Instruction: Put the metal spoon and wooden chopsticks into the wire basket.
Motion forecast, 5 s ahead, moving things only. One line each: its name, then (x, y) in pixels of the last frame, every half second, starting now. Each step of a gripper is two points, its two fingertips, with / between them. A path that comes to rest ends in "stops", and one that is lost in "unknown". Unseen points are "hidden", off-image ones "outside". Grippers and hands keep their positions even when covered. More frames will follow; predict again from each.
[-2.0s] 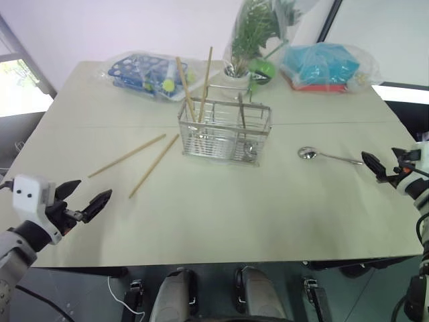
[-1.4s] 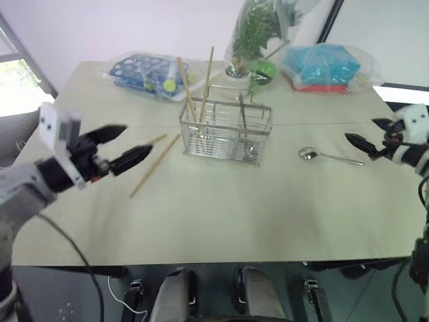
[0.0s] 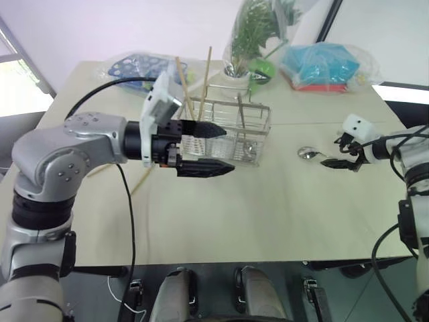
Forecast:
metal spoon: (330, 157) (330, 157) (330, 157) (330, 157) (330, 157) (330, 157) (329, 158) (327, 150) (303, 112) (261, 61) (255, 92)
left gripper: (227, 133)/(235, 168) (225, 128)/(235, 163) (225, 124)/(235, 159) (226, 121)/(237, 156) (226, 121)/(238, 155) (229, 121)/(239, 156) (229, 121)/(239, 156) (225, 118)/(235, 153) (205, 106)/(218, 140) (177, 89)/(194, 119) (169, 84)/(188, 113)
right gripper: (320, 162)/(334, 142) (320, 164)/(330, 148) (320, 164)/(327, 154) (321, 163)/(324, 157) (322, 160)/(325, 157) (322, 158)/(328, 149) (313, 156)/(319, 151) (314, 147)/(316, 145) (294, 105)/(297, 103) (255, 50)/(259, 47) (249, 63)/(260, 57)

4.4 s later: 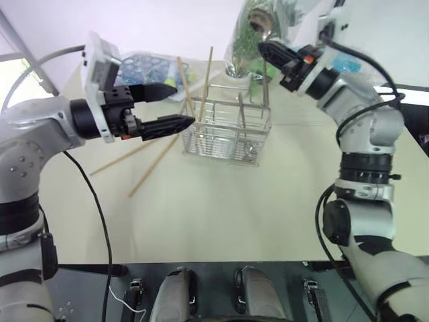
metal spoon: (263, 57) (255, 84) (255, 123) (257, 123) (261, 124) stops
wooden chopstick: (127, 156) (127, 156) (127, 156) (127, 156) (131, 152) (131, 152) (139, 97) (149, 30) (196, 44) (217, 72) (196, 98)
left gripper: (178, 90)/(195, 119) (171, 86)/(190, 114) (161, 80)/(182, 106) (113, 101)/(134, 119) (128, 140)/(145, 154) (131, 144)/(141, 152) (139, 89)/(142, 90) (143, 15)/(147, 15) (195, 15)/(200, 15) (210, 45)/(225, 46) (169, 11)/(204, 14)
right gripper: (258, 46)/(262, 43) (249, 61)/(258, 57) (251, 69)/(268, 60) (263, 138)/(264, 108) (257, 170)/(259, 144) (265, 166)/(269, 142) (273, 162)/(278, 139) (280, 150)/(287, 128) (282, 146)/(290, 124) (287, 135)/(296, 115) (285, 135)/(294, 115)

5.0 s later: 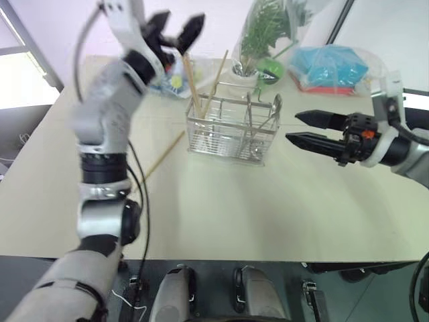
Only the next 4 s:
wooden chopstick: (160, 162) (160, 162) (160, 162) (160, 162) (160, 162) (150, 95) (137, 12) (192, 49) (212, 89)
left gripper: (169, 11)/(204, 14) (121, 76)/(151, 88) (140, 112)/(166, 123) (157, 131)/(178, 142) (165, 140)/(181, 150) outside outside (187, 6)/(192, 5) (198, 25)/(222, 23)
right gripper: (285, 135)/(294, 115) (280, 139)/(289, 119) (278, 140)/(286, 119) (276, 140)/(284, 119) (276, 138)/(285, 118) (275, 142)/(284, 122) (275, 144)/(284, 123) (277, 140)/(286, 120) (280, 140)/(290, 121)

